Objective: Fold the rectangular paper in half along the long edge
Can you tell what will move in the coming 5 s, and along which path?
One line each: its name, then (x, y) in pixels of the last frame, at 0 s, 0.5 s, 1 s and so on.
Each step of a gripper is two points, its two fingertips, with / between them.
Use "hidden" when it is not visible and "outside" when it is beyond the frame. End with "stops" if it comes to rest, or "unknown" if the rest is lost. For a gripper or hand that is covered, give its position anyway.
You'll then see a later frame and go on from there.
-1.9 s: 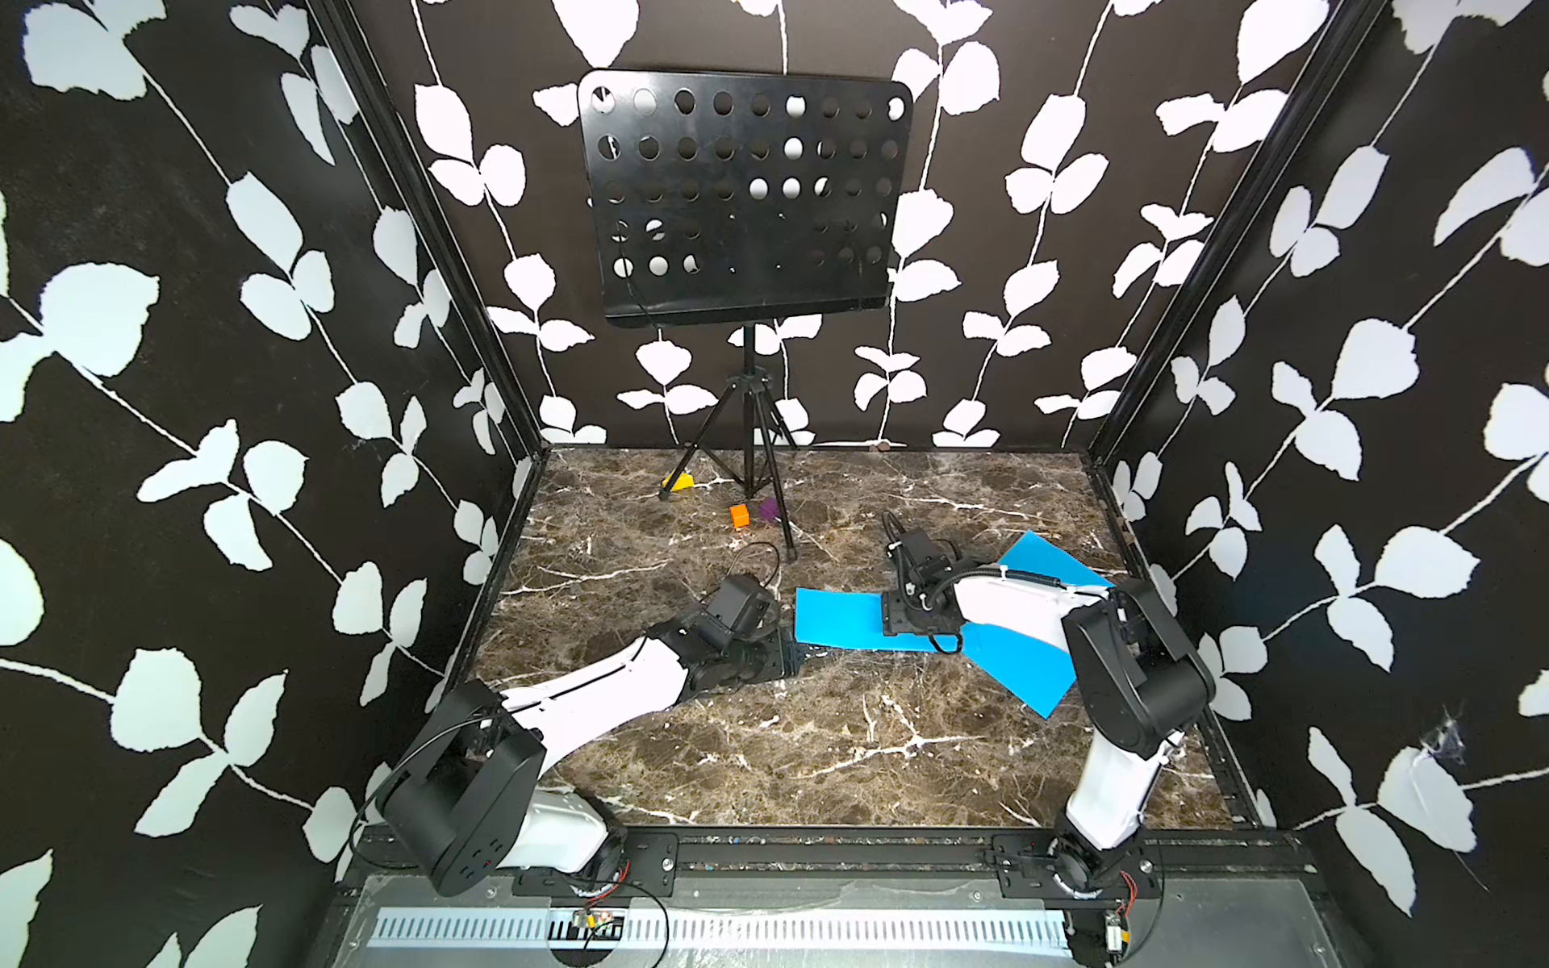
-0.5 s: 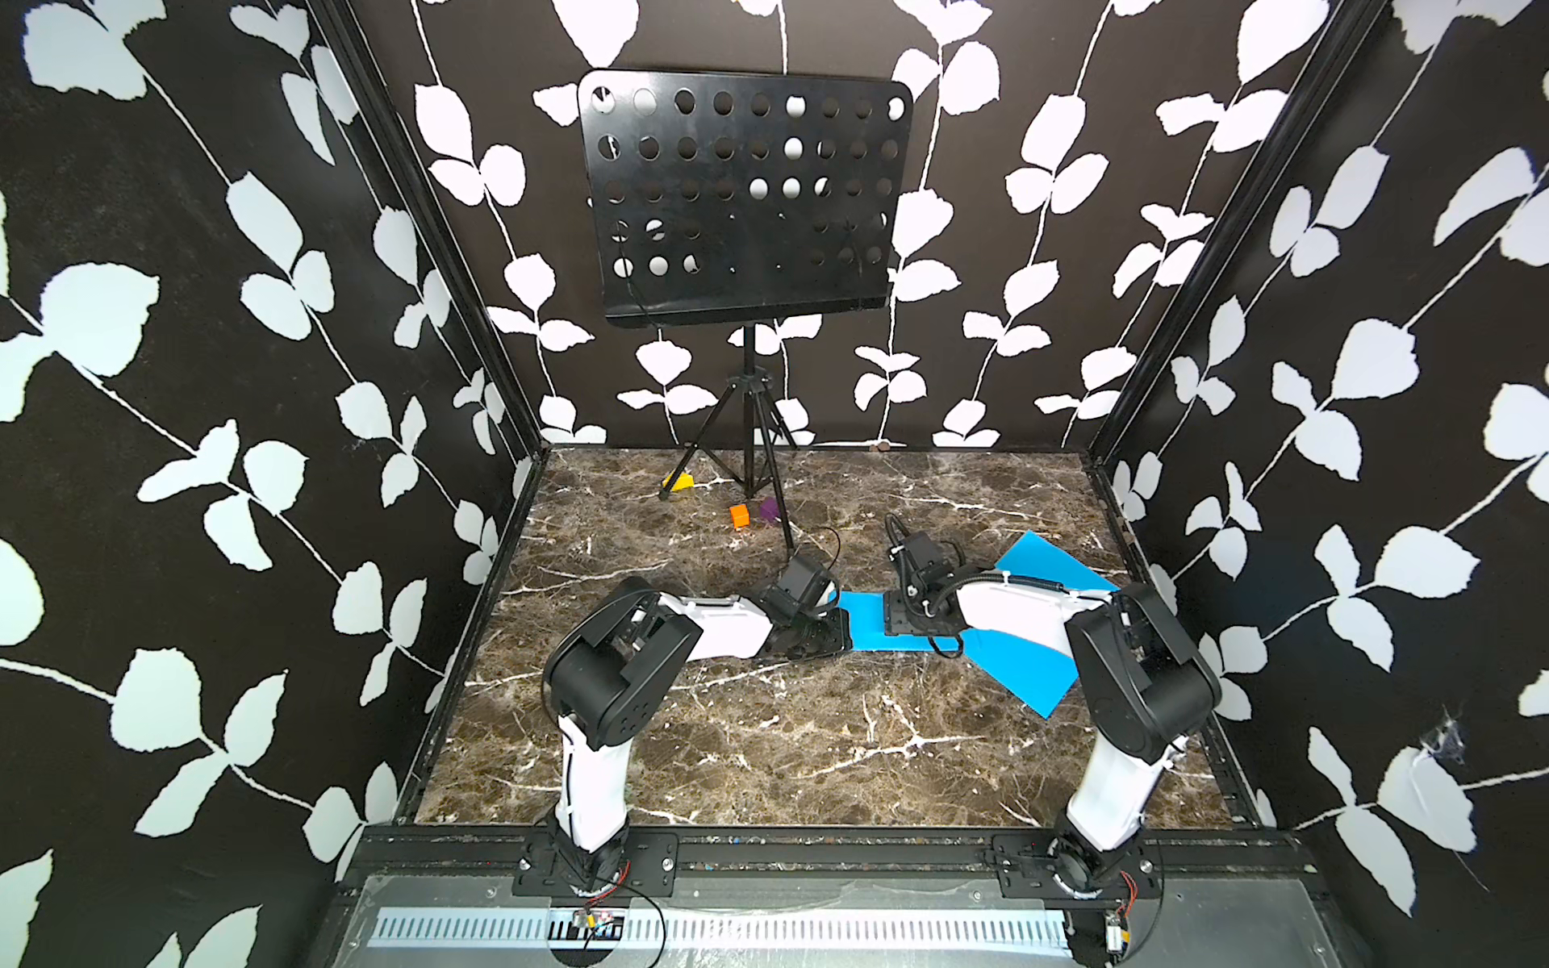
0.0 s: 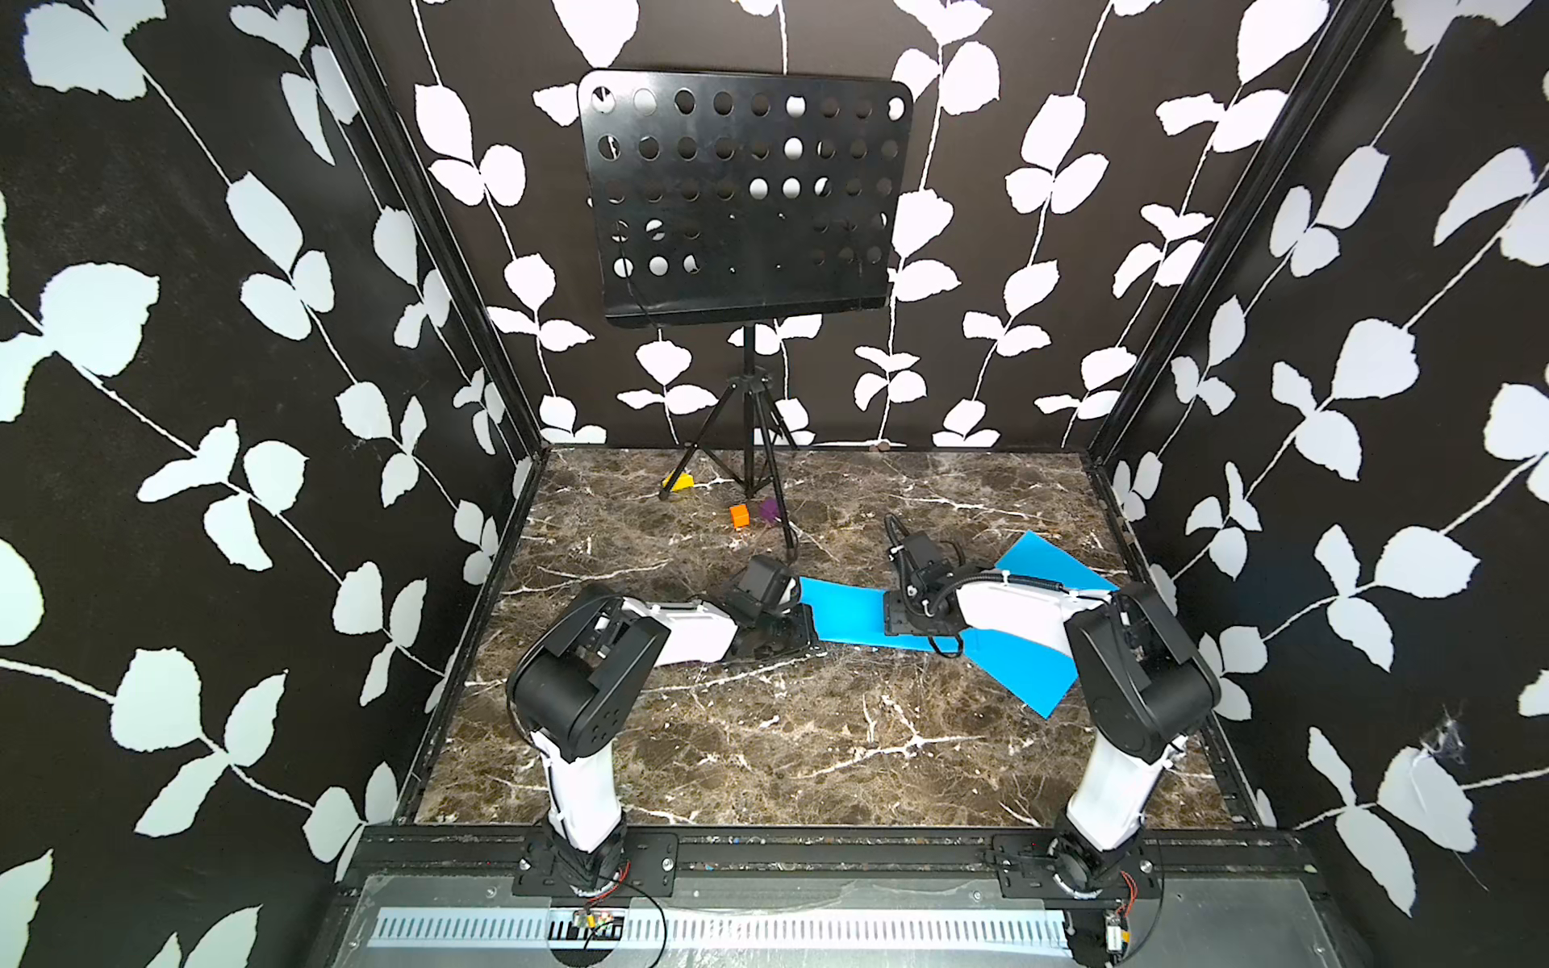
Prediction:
robot's left gripper: (813, 638)/(813, 638) (790, 633)/(790, 633) (771, 637)/(772, 636) (847, 632)/(851, 631) (831, 628)/(835, 627) (793, 623)/(797, 623) (773, 625)/(777, 625) (837, 620)/(844, 620) (825, 629)/(829, 629) (782, 622)/(786, 621) (746, 626)/(764, 622)

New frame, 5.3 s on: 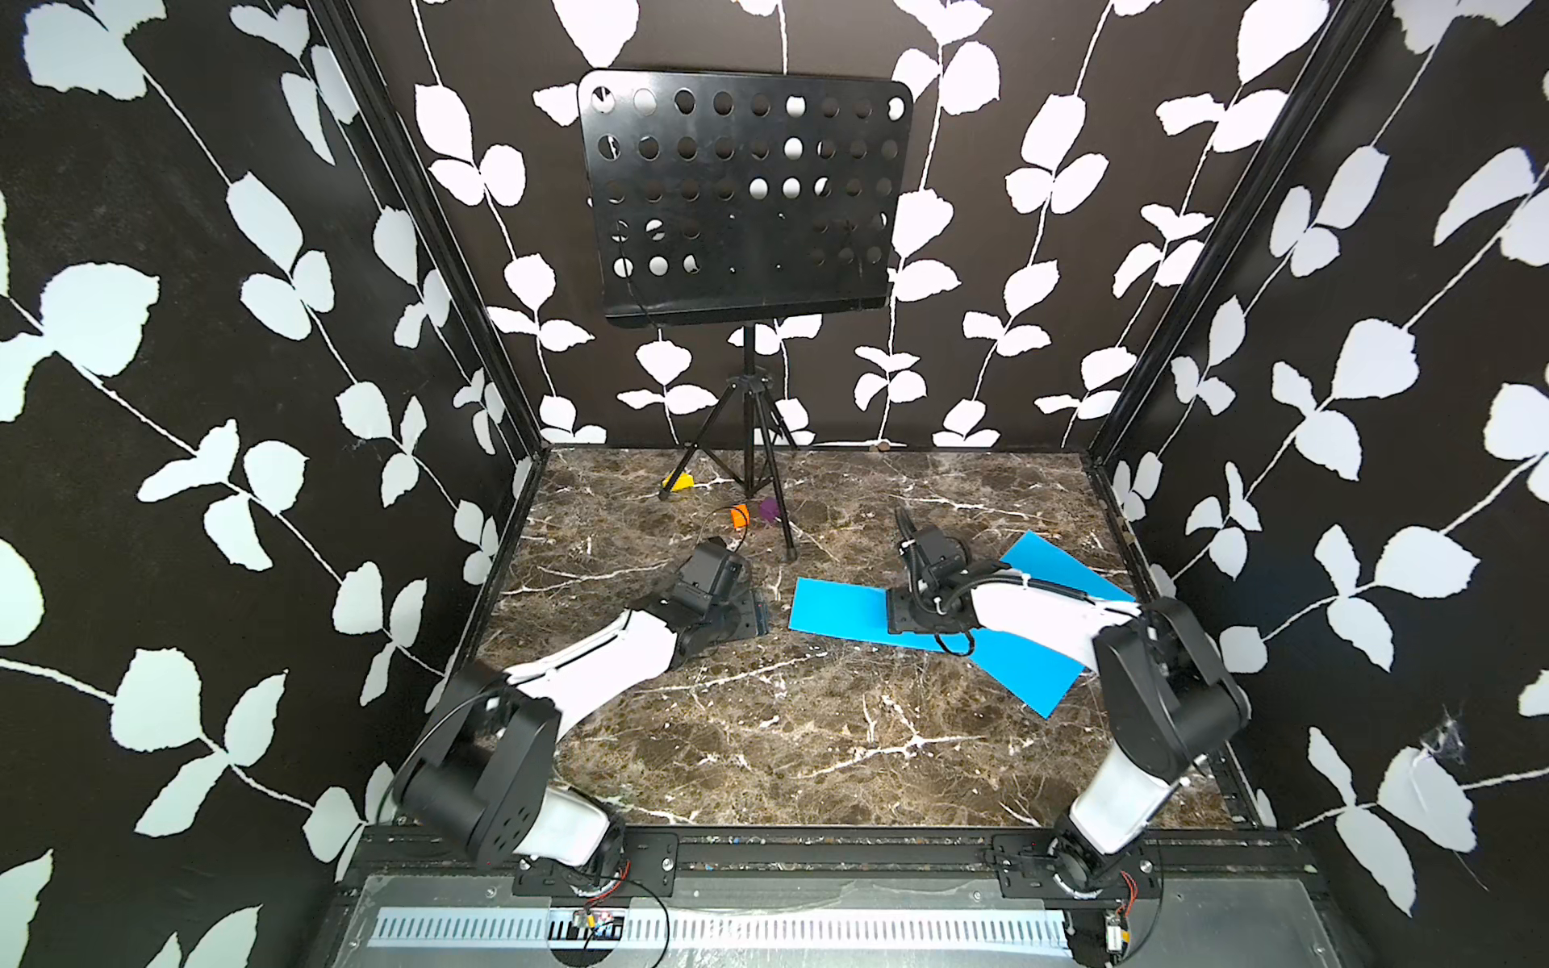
pre-folded blue paper strip: (879, 617) (824, 610) (724, 603) (673, 605) stops
rectangular blue paper sheet: (1036, 620) (1036, 620) (1036, 620) (1036, 620) (1031, 621) (963, 636) (910, 658) (900, 670) (899, 668) (894, 664) (888, 661)
robot's left gripper: (729, 617)/(765, 611) (695, 617)/(741, 609) (656, 623)/(707, 613) (684, 625)/(737, 618) (742, 633)/(794, 633) (736, 629)/(789, 630) (736, 634)/(787, 636) (845, 644)/(871, 652) (839, 674)/(847, 678) (826, 679)/(834, 681) (825, 678)/(833, 680)
robot's right gripper: (890, 616)/(926, 617) (850, 618)/(882, 615) (689, 605)/(718, 603) (811, 575)/(855, 576) (950, 608)/(1001, 619) (888, 632)/(926, 632) (846, 705)/(879, 692) (940, 661)/(983, 675) (935, 663)/(971, 679) (921, 619)/(959, 632) (911, 570)/(944, 581)

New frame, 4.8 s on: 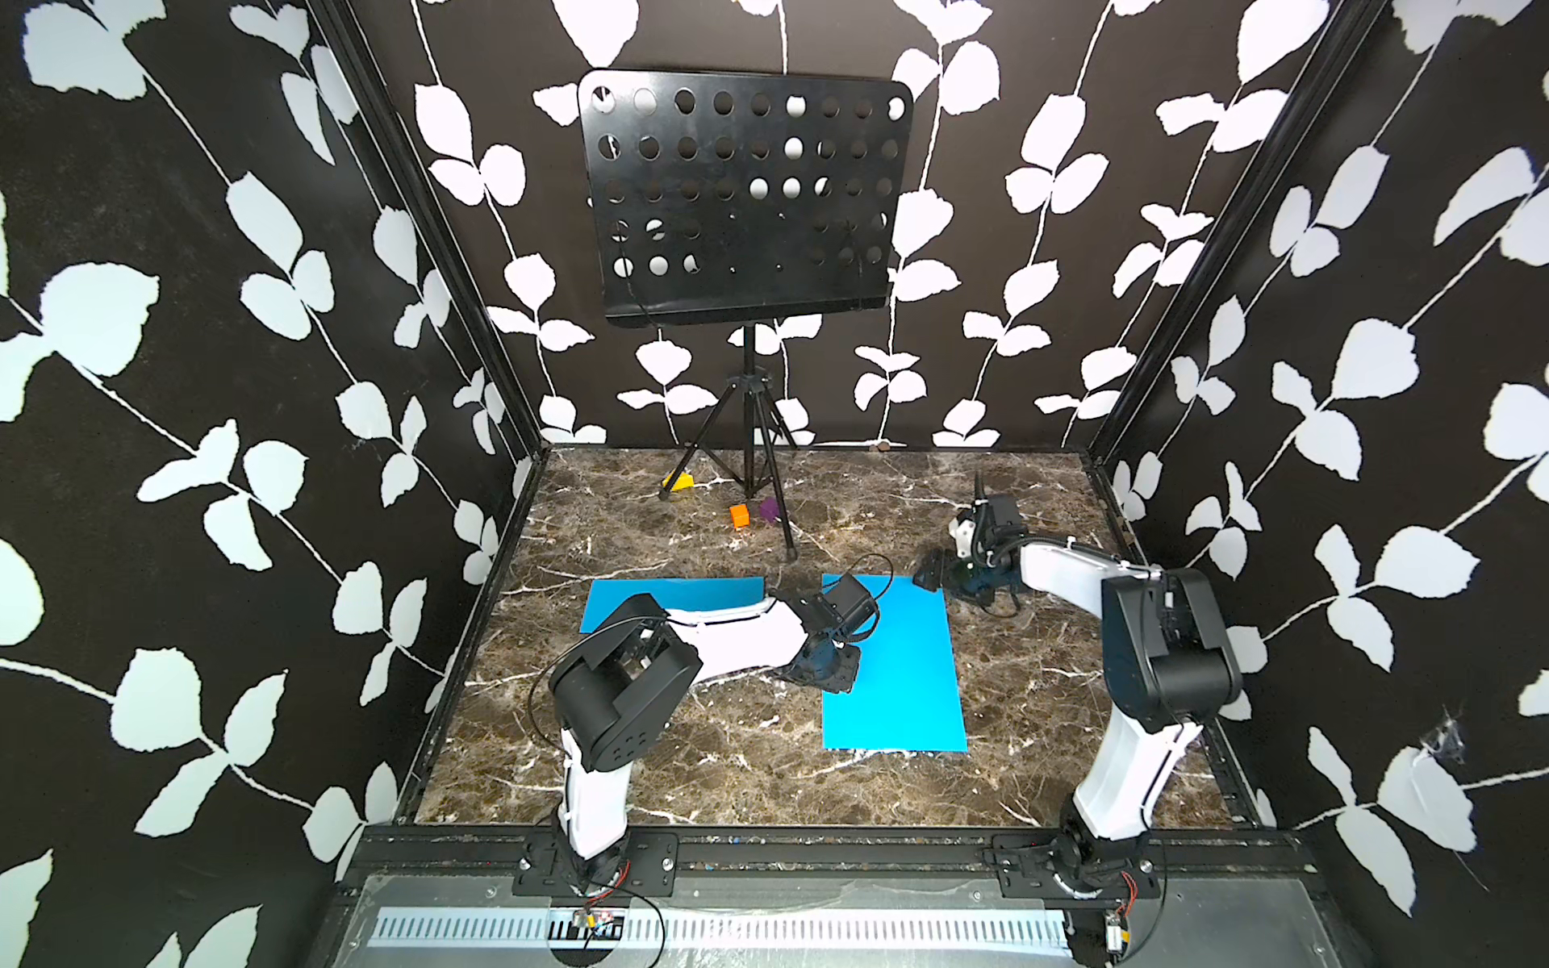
robot's left gripper: (825, 678)/(833, 680) (825, 678)/(833, 680) (825, 678)/(833, 680) (826, 678)/(834, 680) (816, 670)/(854, 679) (787, 673)/(810, 672) (819, 667)/(824, 666) stops
robot's right gripper: (914, 581)/(949, 593) (906, 567)/(935, 579) (893, 597)/(919, 613) (915, 647)/(936, 661) (936, 665)/(937, 665) (932, 659)/(933, 659) (922, 659)/(923, 659) (920, 640)/(936, 647) (927, 642)/(938, 647) stops

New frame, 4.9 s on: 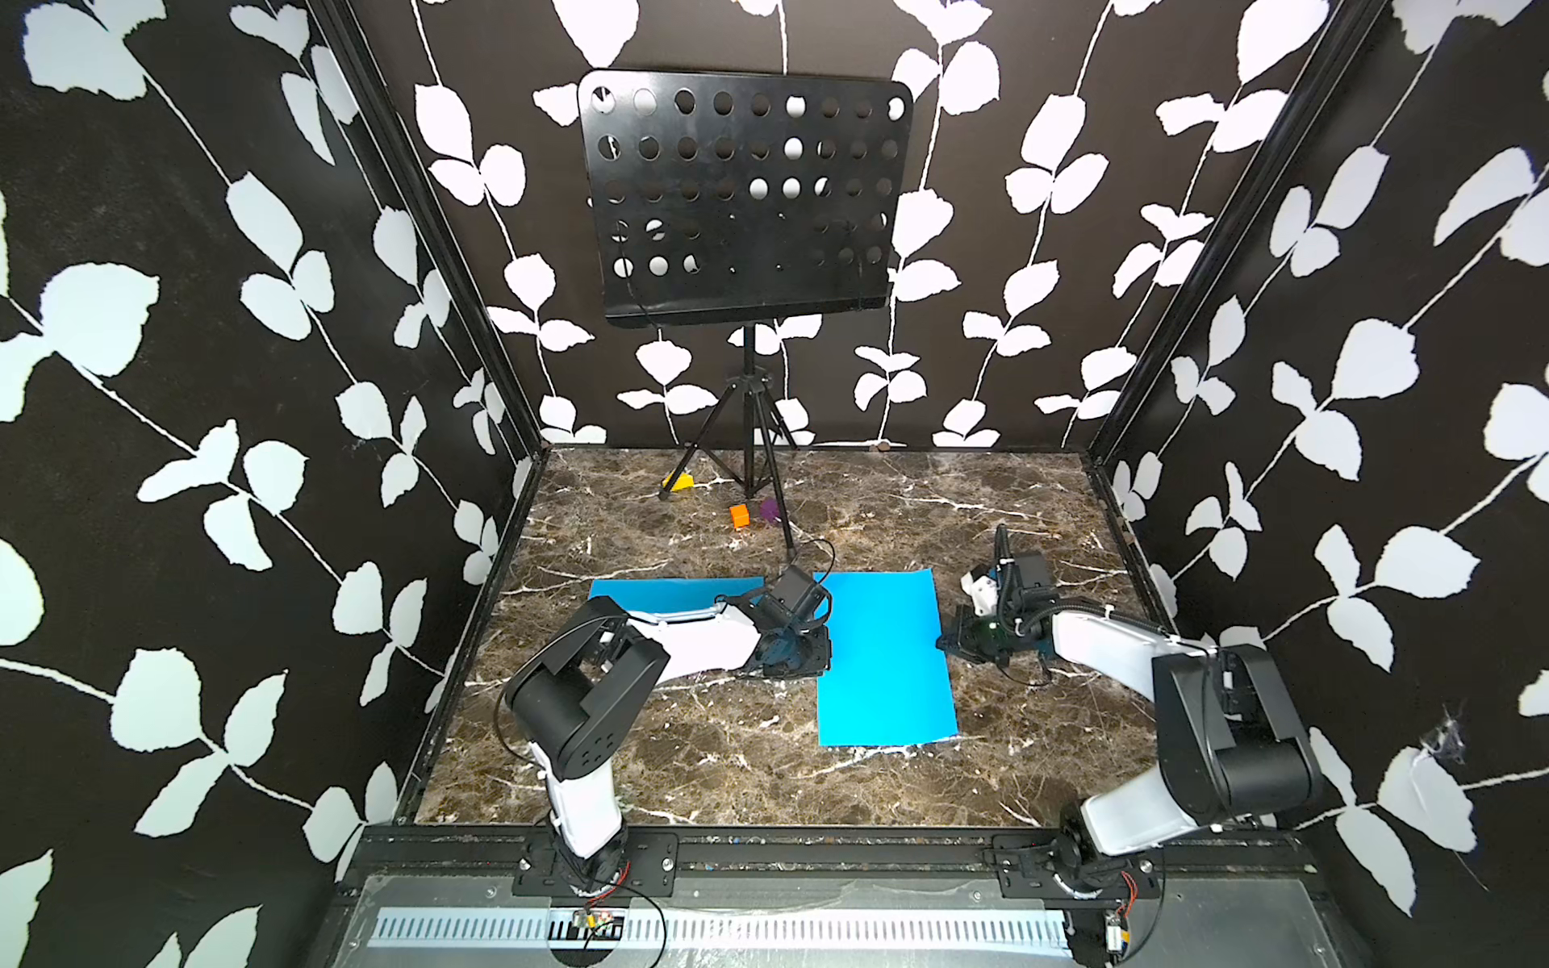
rectangular blue paper sheet: (883, 658) (881, 658) (869, 656) (859, 653) stops
robot's left gripper: (815, 666)/(821, 665) (816, 667)/(819, 666) (817, 666)/(820, 666) (819, 666)/(819, 666) (821, 666)/(821, 666) (821, 666)/(821, 666) (821, 667)/(821, 667) (821, 666)/(821, 666) (821, 666)/(821, 666) (816, 667)/(820, 666) (776, 682)/(788, 680)
robot's right gripper: (937, 643)/(938, 644) (932, 643)/(933, 643) (894, 631)/(896, 631) (846, 641)/(847, 641) (827, 644)/(829, 644) stops

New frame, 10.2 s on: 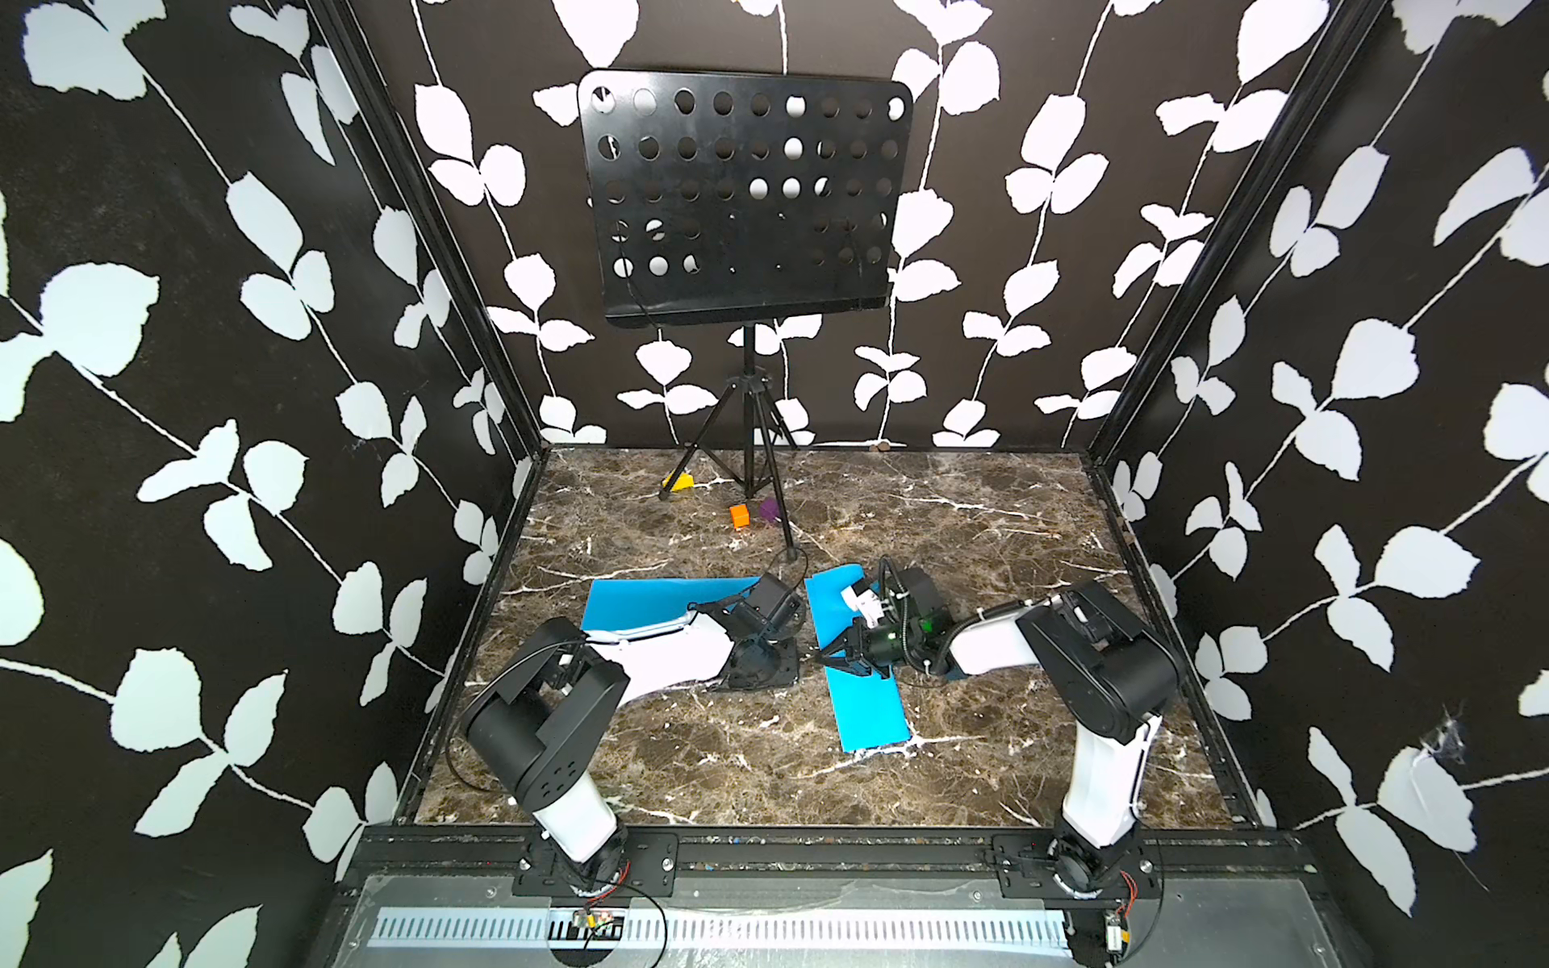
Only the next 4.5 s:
robot's left gripper: (777, 677)/(791, 675) (777, 676)/(792, 674) (778, 676)/(792, 674) (777, 676)/(792, 674) (777, 676)/(792, 674) (776, 675)/(790, 673) (807, 599)/(807, 599) (829, 609)/(829, 609) (825, 627)/(825, 627) (822, 627)/(822, 627)

